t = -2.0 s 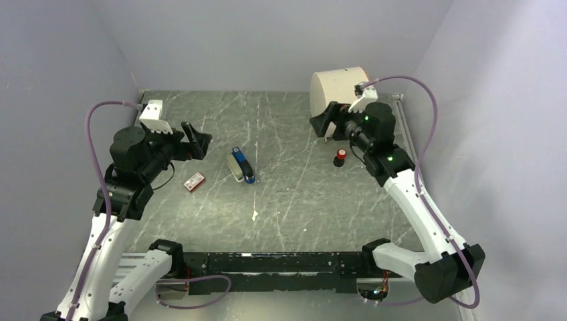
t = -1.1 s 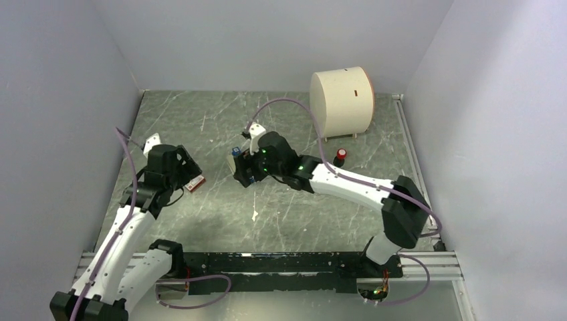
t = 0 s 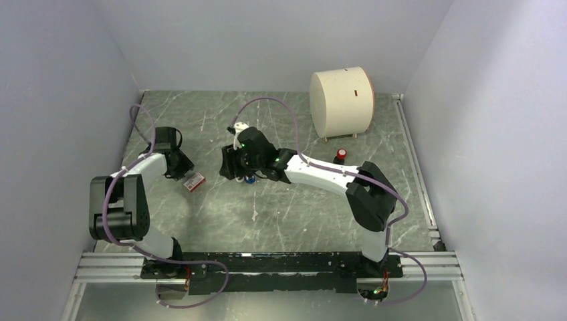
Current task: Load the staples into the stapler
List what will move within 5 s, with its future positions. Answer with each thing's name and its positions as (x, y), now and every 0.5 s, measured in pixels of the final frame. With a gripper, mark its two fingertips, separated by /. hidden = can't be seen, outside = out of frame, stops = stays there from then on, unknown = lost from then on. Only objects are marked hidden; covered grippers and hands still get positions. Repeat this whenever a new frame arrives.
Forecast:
red and white staple box sleeve: (194, 182) (202, 190) (203, 192) (203, 192) hidden (217, 199) (245, 205) stops
robot's left gripper: (185, 175)/(192, 170) (200, 183)/(206, 180) (190, 169)/(198, 164) (165, 180)/(179, 167) (171, 186)/(180, 176) (185, 193)/(194, 182) (213, 198)/(224, 188) (235, 201)/(242, 196) (242, 201)/(244, 199) stops
robot's right gripper: (220, 173)/(230, 169) (223, 173)/(233, 169) (221, 178)/(233, 167) (200, 199)/(207, 182) (201, 204)/(204, 191) (218, 204)/(221, 195) (253, 212)/(254, 200) (254, 213)/(255, 200) (251, 212)/(252, 202) (249, 211)/(251, 201) (259, 207)/(270, 192)

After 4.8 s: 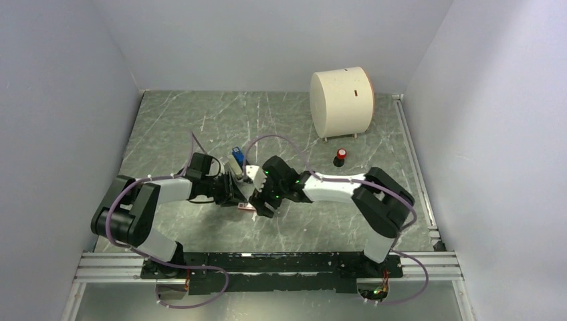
red and white staple box sleeve: (248, 206) (249, 205) (250, 205) (251, 205) (248, 204) (246, 204) (246, 203) (247, 202) (245, 201) (238, 198) (235, 197)
small tray of staples: hidden (254, 206) (256, 206) (257, 206) (255, 205) (253, 204) (253, 203) (257, 202) (268, 198) (279, 195) (279, 195)
robot's left gripper: (243, 204)/(247, 202) (243, 202)/(247, 200) (245, 204)/(248, 202) (245, 204)/(248, 202) (240, 203)/(247, 199) (240, 203)/(247, 198) (241, 203)/(245, 200) (240, 203)/(244, 201) (239, 202)/(245, 198) (231, 197)/(243, 191) (215, 194)/(231, 187)
robot's right gripper: (257, 214)/(264, 197) (261, 203)/(273, 190) (258, 200)/(274, 193) (267, 204)/(276, 201) (269, 202)/(271, 202) (258, 205)/(270, 201) (261, 205)/(264, 205) (270, 201)/(271, 201) (279, 195)/(281, 195) (292, 191)/(301, 190) (288, 196)/(298, 194)

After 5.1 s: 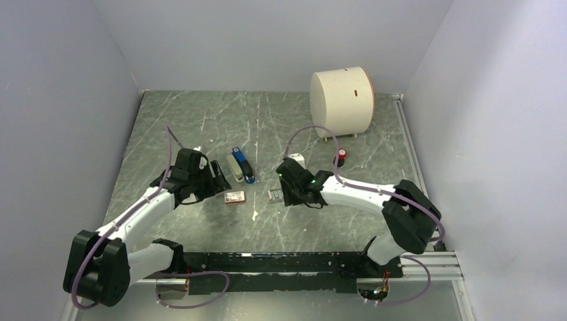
red and white staple box sleeve: (235, 197) (235, 197) (235, 197) (235, 197) (233, 196) hidden hidden hidden (210, 180) hidden hidden
small tray of staples: (279, 195) hidden hidden (278, 168) (278, 168) (278, 168) hidden hidden hidden hidden hidden
blue and black stapler: (244, 166) (244, 166) (244, 166) (244, 166) (244, 166) (244, 166) (244, 166) (244, 166) (246, 167) (253, 169) (261, 173)
robot's left gripper: (215, 193)/(231, 187) (216, 202)/(231, 197) (218, 204)/(233, 199) (221, 202)/(231, 197) (210, 197)/(221, 192) (187, 177)/(198, 170) (184, 171)/(195, 162) (186, 170)/(203, 158) (192, 173)/(210, 161) (195, 176)/(213, 164) (215, 185)/(232, 177)
robot's right gripper: (286, 200)/(296, 198) (278, 204)/(290, 201) (270, 182)/(284, 181) (268, 191)/(276, 190) (240, 205)/(247, 203) (212, 192)/(218, 190) (207, 185)/(215, 181) (237, 168)/(252, 163) (244, 173)/(254, 169) (246, 174)/(252, 171) (263, 180)/(270, 177)

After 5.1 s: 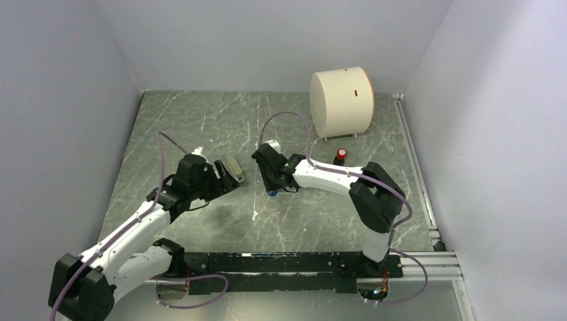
robot's left gripper: (225, 191)/(239, 184) (240, 197)/(254, 191) (246, 197)/(258, 191) (252, 200)/(265, 195) (253, 196)/(265, 191) (253, 198)/(264, 193) (253, 197)/(265, 193) (254, 199)/(265, 194) (256, 199)/(264, 196) (262, 201)/(265, 200) (264, 198)/(265, 198)

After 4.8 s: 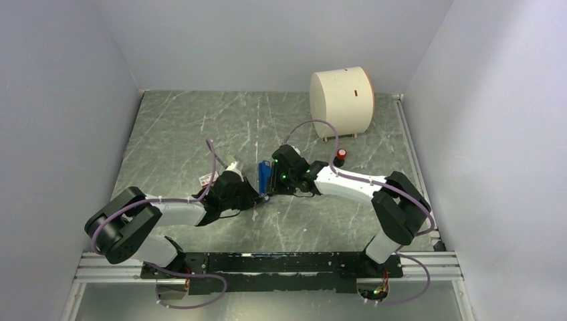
blue and black stapler: (265, 182) (264, 180) (263, 176) (262, 170) (262, 172) (262, 173) (262, 172) (262, 169) (262, 165) (264, 156) (264, 153)
robot's left gripper: (263, 200)/(264, 200) (263, 198)/(264, 197) (262, 199)/(263, 199) (263, 202)/(263, 202) (264, 203)/(265, 203) (265, 204)/(266, 204) (266, 204)/(267, 204) (263, 207)/(267, 205) (251, 207)/(257, 204) (238, 200)/(247, 196) (229, 197)/(242, 193)
robot's right gripper: (267, 191)/(274, 192) (270, 178)/(277, 179) (270, 154)/(276, 155) (265, 132)/(271, 132) (259, 130)/(265, 130) (253, 140)/(268, 141) (257, 158)/(268, 159) (258, 157)/(263, 157) (259, 148)/(265, 148) (260, 144)/(266, 143) (255, 147)/(272, 144)

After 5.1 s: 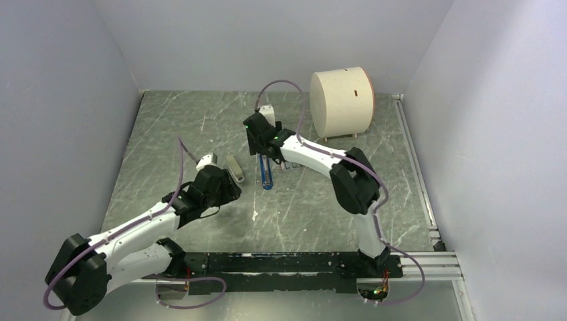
small beige stapler: (235, 168) (235, 168) (235, 168) hidden (246, 190) (242, 190) (243, 189) (246, 188) (246, 184) stops
robot's left gripper: (227, 194)/(240, 189) (201, 180)/(223, 170) (195, 193)/(215, 184) (204, 201)/(224, 191) (226, 208)/(240, 202) (237, 202)/(242, 198) (240, 199)/(240, 199) (243, 203)/(243, 203) stops
robot's right gripper: (257, 147)/(274, 144) (236, 165)/(253, 158) (233, 174)/(240, 170) (238, 177)/(245, 174) (247, 189)/(254, 189) (242, 189)/(249, 190) (245, 191)/(251, 191) (254, 169)/(260, 169) (250, 158)/(256, 158) (246, 155)/(252, 155) (246, 165)/(262, 166)

